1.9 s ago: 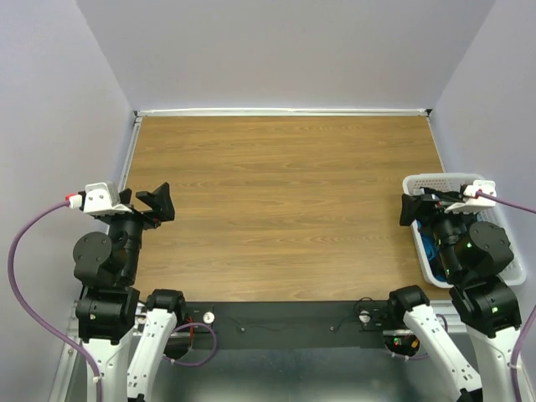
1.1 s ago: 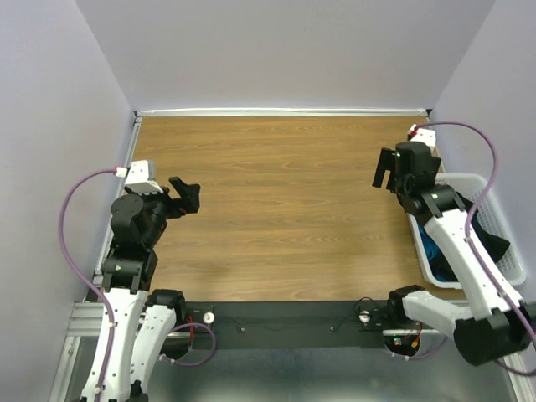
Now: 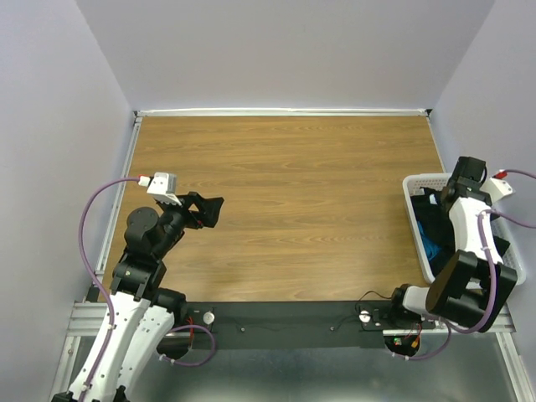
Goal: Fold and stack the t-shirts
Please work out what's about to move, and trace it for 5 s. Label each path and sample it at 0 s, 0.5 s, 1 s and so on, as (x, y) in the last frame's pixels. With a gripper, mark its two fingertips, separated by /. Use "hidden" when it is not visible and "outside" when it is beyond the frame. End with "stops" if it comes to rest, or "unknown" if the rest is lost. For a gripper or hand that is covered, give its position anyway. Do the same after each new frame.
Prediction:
black t-shirt: (456, 234) (456, 232) (459, 191) (387, 139) (295, 173) (245, 192) (245, 192) (246, 191) (246, 190) (258, 179) (275, 181)
robot's left gripper: (198, 194)/(222, 197) (205, 197)/(229, 202) (208, 198)/(231, 203) (198, 195)/(223, 198) (192, 197)/(216, 196) (199, 214)/(220, 203) (210, 216)/(231, 204) (212, 225)/(231, 212) (210, 227)/(222, 216) (205, 199)/(207, 198) (203, 179)/(226, 174)
robot's right gripper: (450, 207)/(466, 229) (458, 215)/(458, 215) (482, 133)/(482, 133) (381, 63)/(381, 63) (235, 209)/(250, 206) (296, 170)/(314, 173) (310, 170)/(322, 179) (306, 168)/(316, 180) (312, 176)/(312, 176) (332, 184)/(332, 184) (347, 216)/(347, 216)

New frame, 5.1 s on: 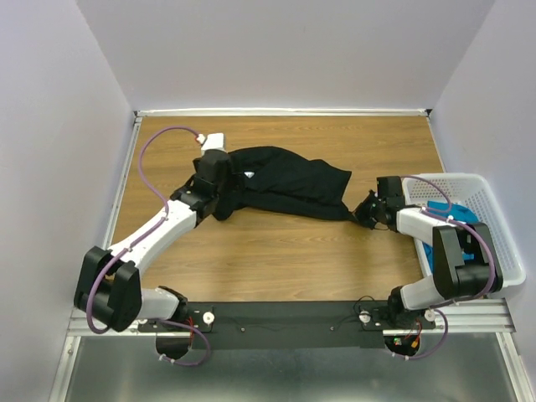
black t-shirt: (279, 183) (283, 184) (282, 185) (275, 182) (269, 180) (267, 156) (268, 116) (244, 82) (255, 146) (273, 196) (276, 199)
robot's left gripper: (216, 178)/(239, 175) (238, 178)/(256, 188) (238, 178)/(251, 189) (245, 180)/(247, 182) (197, 166)/(197, 166) (147, 208)/(147, 208) (146, 105)/(146, 105) (67, 21)/(67, 21) (49, 65)/(49, 65) (152, 99)/(152, 99) (187, 121)/(187, 121)
robot's right gripper: (349, 217)/(349, 217) (350, 218)/(350, 218) (351, 217)/(351, 217) (351, 219)/(351, 219) (355, 214)/(355, 214) (364, 198)/(364, 198) (372, 122)/(372, 122) (431, 42)/(431, 42) (477, 73)/(477, 73) (392, 106)/(392, 106) (364, 137)/(364, 137)

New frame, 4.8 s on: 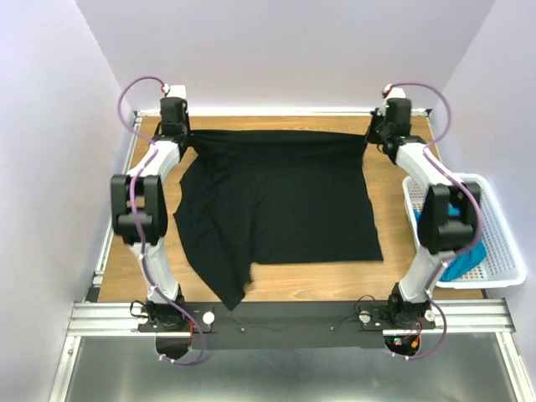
black t-shirt: (273, 202) (278, 196) (281, 194) (281, 193) (281, 193) (280, 193) (282, 194) stops
robot's left gripper: (179, 127)/(179, 127) (186, 111)/(186, 111) (168, 109)/(187, 104) (198, 196)/(207, 192) (204, 221)/(208, 218) (189, 224)/(195, 220) (195, 219)/(208, 212) (200, 232)/(212, 226) (200, 232)/(213, 226) (199, 231)/(211, 225) (199, 220)/(213, 215)
robot's right gripper: (369, 132)/(369, 132) (367, 119)/(367, 119) (363, 112)/(383, 118) (350, 185)/(360, 189) (356, 216)/(364, 219) (361, 217)/(371, 222) (337, 207)/(350, 210) (262, 254)/(263, 254) (263, 269)/(263, 269) (278, 264)/(278, 264) (280, 247)/(290, 244)

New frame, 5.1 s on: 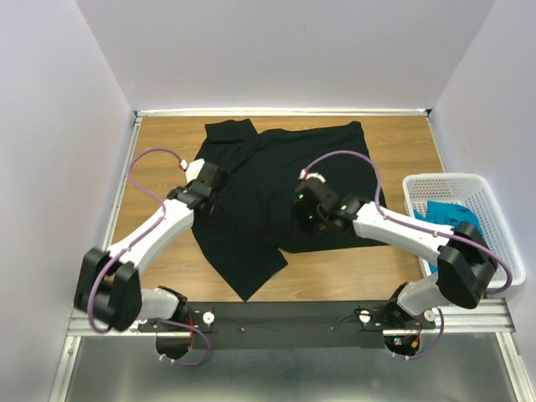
black t-shirt: (284, 196) (284, 196) (276, 209) (277, 216) (278, 223) (279, 237) stops
robot's left gripper: (204, 214)/(218, 209) (210, 219)/(224, 214) (193, 235)/(207, 229) (183, 187)/(200, 180) (188, 200)/(200, 195) (184, 219)/(197, 214) (192, 145)/(202, 140) (210, 160)/(217, 157) (217, 158)/(223, 155) (223, 144)/(229, 142) (234, 140)/(243, 137)
robot's right gripper: (293, 230)/(307, 228) (318, 227)/(340, 225) (316, 248)/(338, 248) (320, 198)/(341, 200) (334, 191)/(355, 194) (342, 214)/(363, 219) (333, 177)/(353, 182) (330, 193)/(350, 198) (330, 194)/(349, 199) (328, 190)/(347, 195) (327, 188)/(347, 194)

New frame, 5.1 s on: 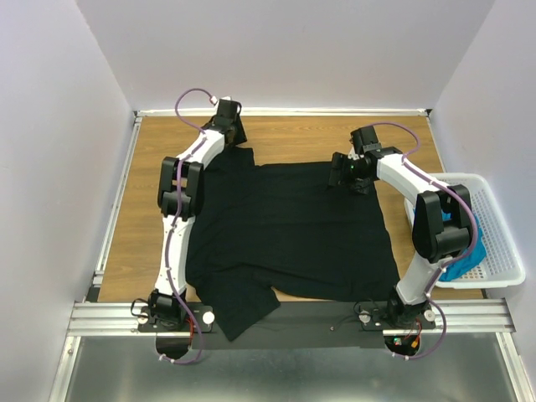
robot's left gripper: (230, 142)/(240, 139) (212, 137)/(222, 130) (213, 155)/(222, 147) (216, 151)/(225, 144) (221, 150)/(230, 144) (229, 146)/(238, 141) (196, 141)/(210, 132) (171, 174)/(189, 165) (171, 171)/(190, 163) (172, 165)/(191, 157) (173, 165)/(192, 157)
robot's right gripper: (327, 188)/(347, 194) (327, 189)/(347, 194) (327, 189)/(347, 194) (327, 189)/(347, 194) (328, 186)/(348, 191) (330, 187)/(350, 193) (350, 156)/(365, 161) (365, 157)/(376, 161) (364, 157)/(373, 159) stops

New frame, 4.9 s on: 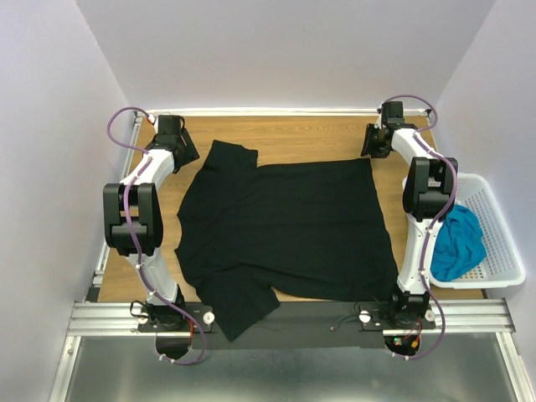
black t-shirt: (280, 236) (280, 236) (280, 236) (280, 236) (280, 236) (280, 236) (280, 236) (280, 235) (280, 227) (279, 217) (279, 217)
robot's left gripper: (173, 165)/(191, 157) (176, 169)/(194, 161) (179, 164)/(197, 157) (191, 168)/(205, 164) (190, 174)/(204, 170) (187, 171)/(199, 167) (190, 176)/(202, 172) (195, 173)/(199, 173) (198, 156)/(198, 156) (198, 145)/(198, 145) (194, 145)/(194, 145)
robot's right gripper: (362, 155)/(370, 157) (362, 159)/(371, 161) (364, 160)/(364, 160) (364, 160)/(364, 160) (364, 160)/(364, 160) (364, 160)/(364, 160) (364, 160)/(364, 160) (364, 160)/(364, 160) (373, 153)/(373, 153) (373, 148)/(373, 148) (378, 146)/(378, 146)

